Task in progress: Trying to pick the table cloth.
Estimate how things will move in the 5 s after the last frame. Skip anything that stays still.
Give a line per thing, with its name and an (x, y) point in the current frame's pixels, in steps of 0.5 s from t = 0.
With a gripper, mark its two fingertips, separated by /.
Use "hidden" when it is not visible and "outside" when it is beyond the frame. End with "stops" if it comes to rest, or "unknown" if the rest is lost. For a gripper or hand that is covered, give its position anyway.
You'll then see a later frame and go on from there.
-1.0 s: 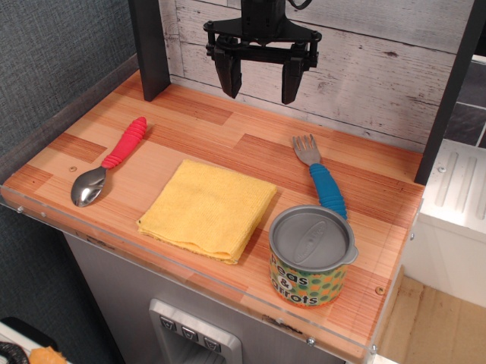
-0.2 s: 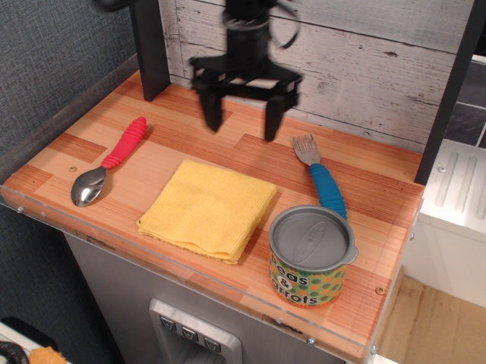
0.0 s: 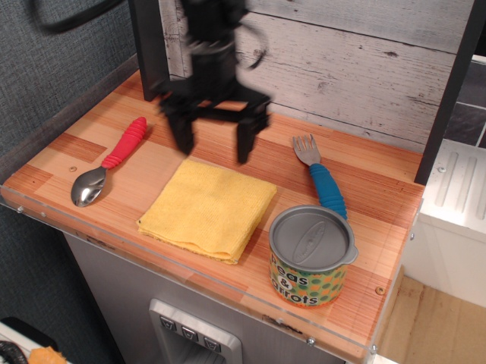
folded yellow cloth: (208, 209) (208, 209) (208, 209) (215, 201) (222, 180) (220, 159) (220, 144) (219, 141) stops
black robot gripper: (186, 154)/(242, 162) (162, 193)/(211, 200) (188, 214)/(201, 215) (203, 213)/(213, 215) (210, 191)/(221, 193) (208, 172)/(219, 173) (209, 155)/(219, 158) (207, 151)/(218, 153) (207, 149)/(217, 151) (191, 136)/(221, 139) (181, 119)/(229, 126)

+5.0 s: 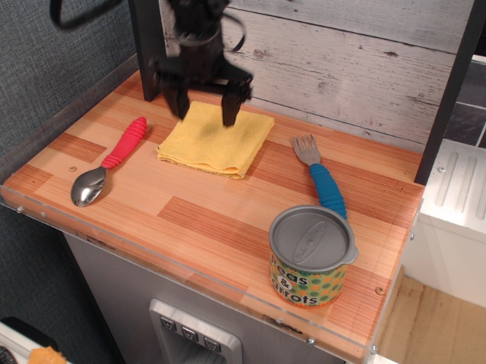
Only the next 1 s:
black robot gripper: (181, 119)/(229, 126) (219, 119)/(270, 129) (257, 119)/(311, 132)

